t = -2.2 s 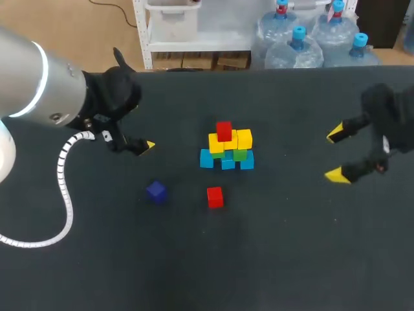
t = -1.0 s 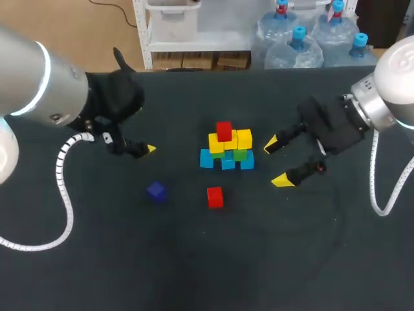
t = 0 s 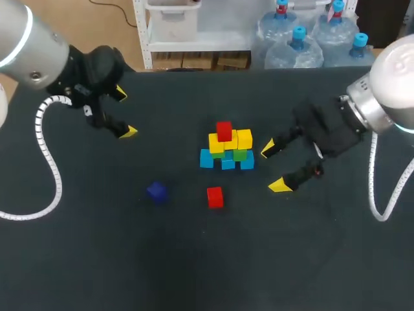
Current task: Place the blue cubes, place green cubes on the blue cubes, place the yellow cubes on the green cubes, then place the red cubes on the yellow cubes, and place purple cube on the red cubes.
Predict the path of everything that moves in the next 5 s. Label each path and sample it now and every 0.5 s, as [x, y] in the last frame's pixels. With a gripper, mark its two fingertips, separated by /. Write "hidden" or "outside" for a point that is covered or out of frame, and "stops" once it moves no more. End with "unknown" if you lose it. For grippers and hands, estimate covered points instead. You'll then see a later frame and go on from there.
robot's right gripper: [272, 188]/[265, 157] [284, 222]/[278, 185] [251, 227]/[238, 191] [234, 218]/[219, 190] [234, 220]/[220, 189] [231, 226]/[218, 194] [225, 223]/[213, 191] [227, 219]/[214, 188] [226, 216]/[213, 186] stops

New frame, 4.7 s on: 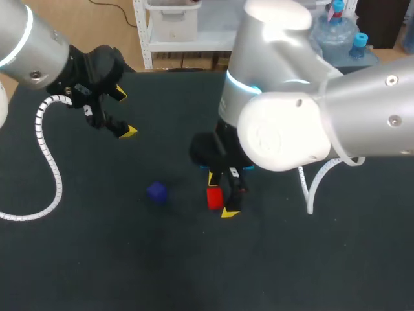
red cube: [215, 198] [215, 198] [215, 198] [215, 198] [215, 198] [215, 198] [217, 203] [216, 206] [215, 207] [225, 191] [244, 158]
robot's right gripper: [226, 215]/[214, 186] [226, 215]/[215, 186] [224, 216]/[212, 187] [223, 217]/[214, 187] [224, 221]/[215, 190] [223, 221]/[213, 191] [220, 216]/[214, 199] [222, 221]/[214, 196] [220, 215]/[215, 202] [224, 198]/[221, 188] [245, 163]/[244, 151]

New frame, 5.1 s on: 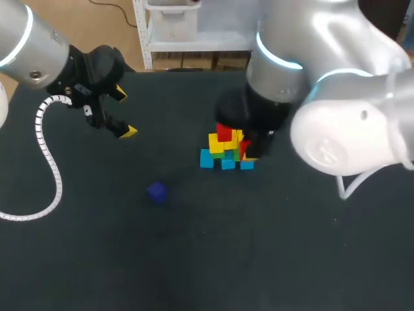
red cube: [248, 150] [249, 135] [248, 127] [245, 130] [243, 131] [242, 130] stops
robot's right gripper: [248, 158]/[246, 145] [250, 141]/[248, 128] [249, 133]/[247, 121] [245, 137]/[242, 126] [245, 138]/[242, 127] [243, 137]/[241, 126] [243, 138]/[241, 127] [243, 137]/[240, 126] stops

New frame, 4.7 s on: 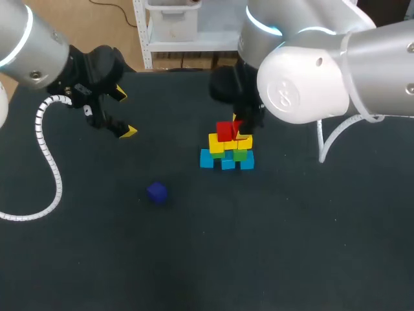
robot's right gripper: [241, 136]/[238, 126] [240, 137]/[237, 126] [243, 143]/[236, 114] [256, 140]/[251, 110] [259, 137]/[258, 130] [253, 131]/[253, 130] [250, 128]/[250, 128] [252, 126]/[252, 126] [262, 127]/[262, 127] [276, 126]/[275, 116] [295, 139]/[289, 105]

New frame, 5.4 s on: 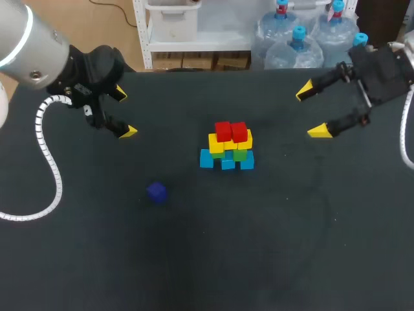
robot's left gripper: [123, 98]/[132, 131] [122, 93]/[131, 126] [138, 115]/[139, 150] [139, 130]/[138, 163] [146, 149]/[139, 183] [152, 170]/[142, 201] [144, 164]/[135, 196] [144, 163]/[142, 192] [146, 166]/[154, 192] [133, 172]/[154, 197] [139, 175]/[161, 198]

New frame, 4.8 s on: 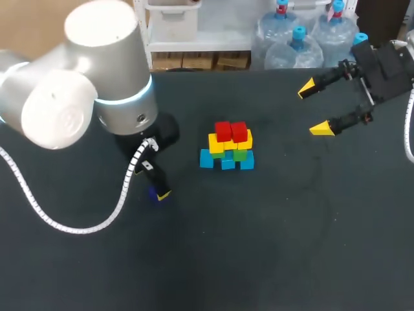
purple cube: [157, 192] [157, 192] [156, 191] [151, 186] [155, 179] [160, 159] [173, 129] [193, 107] [202, 107] [205, 106] [220, 111]
robot's left gripper: [139, 172]/[160, 196] [142, 176]/[163, 198] [143, 177]/[164, 199] [145, 183]/[156, 195] [157, 179]/[163, 188] [159, 156]/[161, 167] [172, 117]/[173, 128] [196, 104]/[197, 115] [205, 105]/[205, 116] [206, 105]/[206, 116] [224, 109]/[224, 120]

